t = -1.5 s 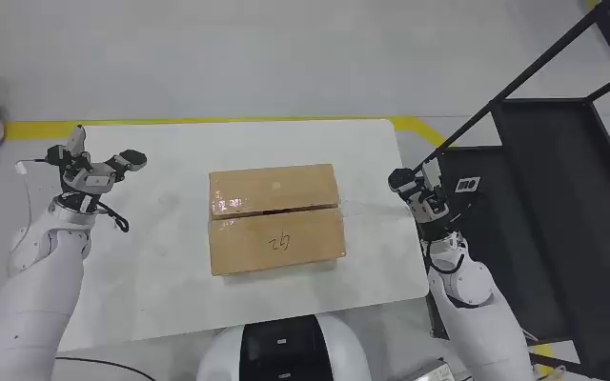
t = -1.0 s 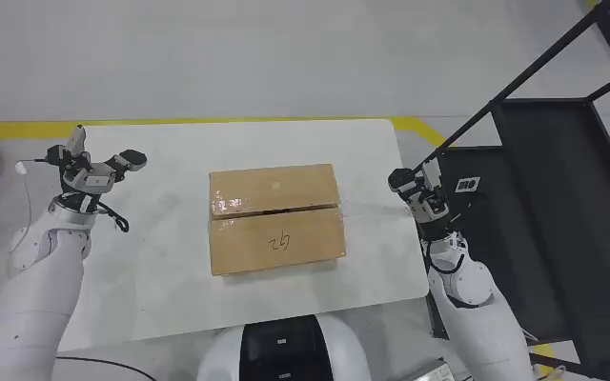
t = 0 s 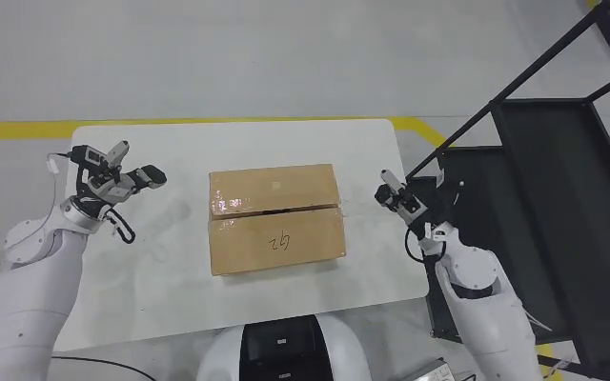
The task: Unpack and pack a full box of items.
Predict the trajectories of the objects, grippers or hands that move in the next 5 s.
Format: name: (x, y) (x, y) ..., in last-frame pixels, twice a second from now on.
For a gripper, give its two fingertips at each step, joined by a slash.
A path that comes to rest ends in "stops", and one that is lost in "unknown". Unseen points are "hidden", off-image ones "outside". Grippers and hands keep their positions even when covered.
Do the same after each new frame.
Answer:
robot's left gripper: (164, 169)/(122, 143) (165, 174)/(122, 147) (167, 173)/(125, 146) (169, 178)/(130, 151) (168, 178)/(129, 150) (175, 188)/(135, 159) (192, 223)/(156, 194) (204, 229)/(172, 201) (215, 208)/(182, 176) (220, 170)/(170, 127) (227, 137)/(197, 100)
robot's right gripper: (384, 172)/(380, 188) (365, 191)/(364, 205) (354, 203)/(358, 211) (340, 221)/(344, 224) (346, 222)/(334, 225) (324, 285)/(322, 280) (308, 310)/(320, 295) (318, 294)/(327, 284) (337, 281)/(339, 276) (359, 263)/(355, 263) (377, 255)/(368, 257)

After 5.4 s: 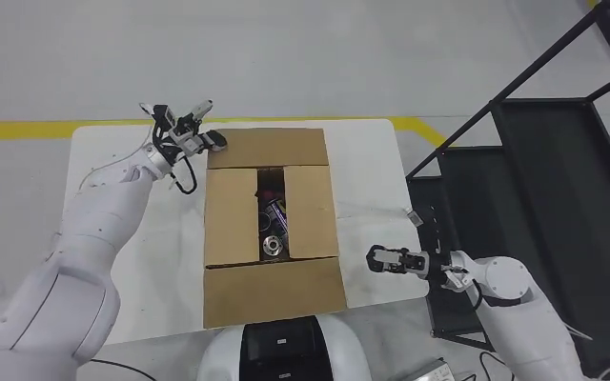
robot's left gripper: (223, 138)/(208, 101) (205, 133)/(201, 107) (176, 139)/(149, 115) (173, 153)/(141, 130) (178, 159)/(151, 137) (178, 167)/(145, 146) (155, 147)/(94, 126) (166, 159)/(122, 130) (169, 182)/(151, 148) (185, 183)/(169, 147) (180, 167)/(160, 134)
robot's right gripper: (376, 255)/(367, 258) (357, 235)/(355, 245) (286, 233)/(311, 246) (268, 243)/(298, 251) (252, 243)/(283, 248) (215, 252)/(250, 252) (161, 264)/(198, 249) (144, 274)/(186, 259) (210, 242)/(235, 229) (258, 253)/(268, 238) (273, 248)/(282, 239)

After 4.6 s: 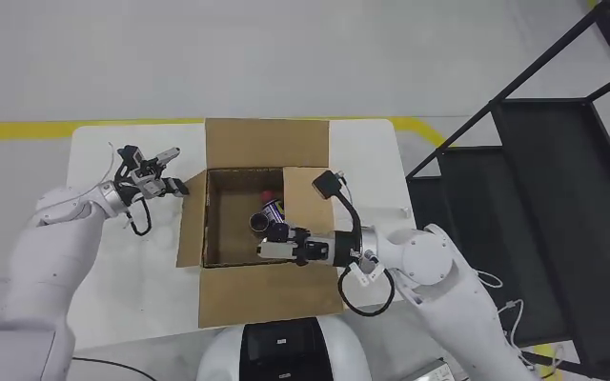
robot's left gripper: (190, 185)/(176, 149) (176, 160)/(151, 128) (226, 163)/(210, 148) (276, 181)/(287, 176) (297, 186)/(308, 177) (332, 190)/(336, 175) (333, 190)/(337, 174) (354, 199)/(364, 184) (323, 189)/(328, 180) (255, 185)/(243, 184) (197, 196)/(167, 193)
robot's right gripper: (261, 252)/(271, 239) (276, 246)/(285, 238) (302, 228)/(313, 232) (325, 226)/(332, 234) (327, 239)/(332, 245) (350, 261)/(335, 263) (351, 260)/(335, 263) (336, 260)/(330, 263) (338, 226)/(356, 246) (309, 221)/(335, 228) (249, 243)/(299, 232)

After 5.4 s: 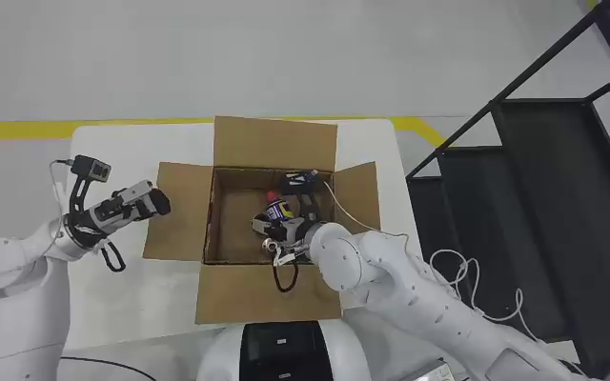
robot's left gripper: (171, 197)/(147, 185) (168, 198)/(146, 182) (145, 202)/(144, 183) (177, 194)/(169, 178) (178, 192)/(178, 191) (155, 212)/(153, 211) (111, 195)/(63, 200) (131, 188)/(90, 192) stops
robot's right gripper: (250, 225)/(303, 216) (250, 225)/(303, 217) (250, 225)/(303, 217) (250, 225)/(303, 217) (250, 225)/(303, 217) (250, 225)/(303, 217) (250, 225)/(303, 217) (250, 225)/(303, 217) (253, 235)/(302, 212) (260, 245)/(301, 210) (271, 247)/(307, 208)

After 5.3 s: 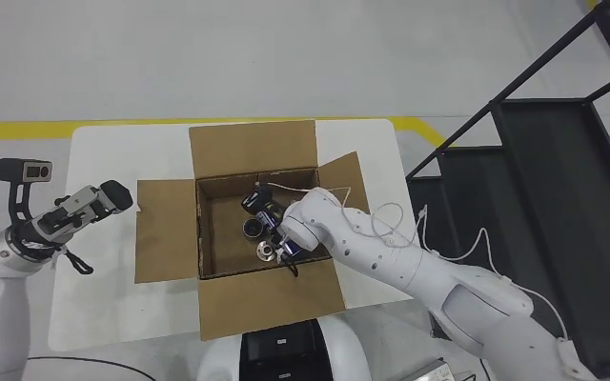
blue spray can with red cap: (277, 226) (275, 225) (274, 224) (274, 220) (279, 212) (280, 205) (292, 208) (304, 212) (370, 176) (412, 165) (427, 177)
robot's right gripper: (266, 246)/(299, 208) (269, 237)/(292, 214) (267, 235)/(290, 213) (267, 229)/(283, 214) (269, 224)/(285, 209) (276, 219)/(290, 201) (304, 229)/(311, 208) (304, 229)/(311, 208) (334, 203)/(342, 181) (439, 170)/(447, 156) (439, 187)/(448, 182)

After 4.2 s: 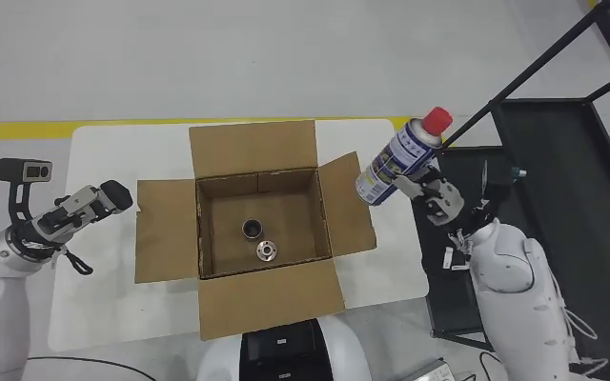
blue spray can with red cap: (402, 158) (418, 170) (433, 181) (437, 186) (431, 193) (413, 201) (410, 199) (405, 199) (406, 211) (403, 213) (403, 214)
robot's right gripper: (394, 175)/(401, 156) (434, 183)/(442, 172) (431, 192)/(441, 187) (431, 192)/(442, 187) (422, 199)/(434, 195) (403, 206)/(419, 202) (400, 202)/(418, 198) (394, 204)/(412, 199) (385, 211)/(422, 202) (387, 217)/(427, 204) (397, 228)/(439, 204)

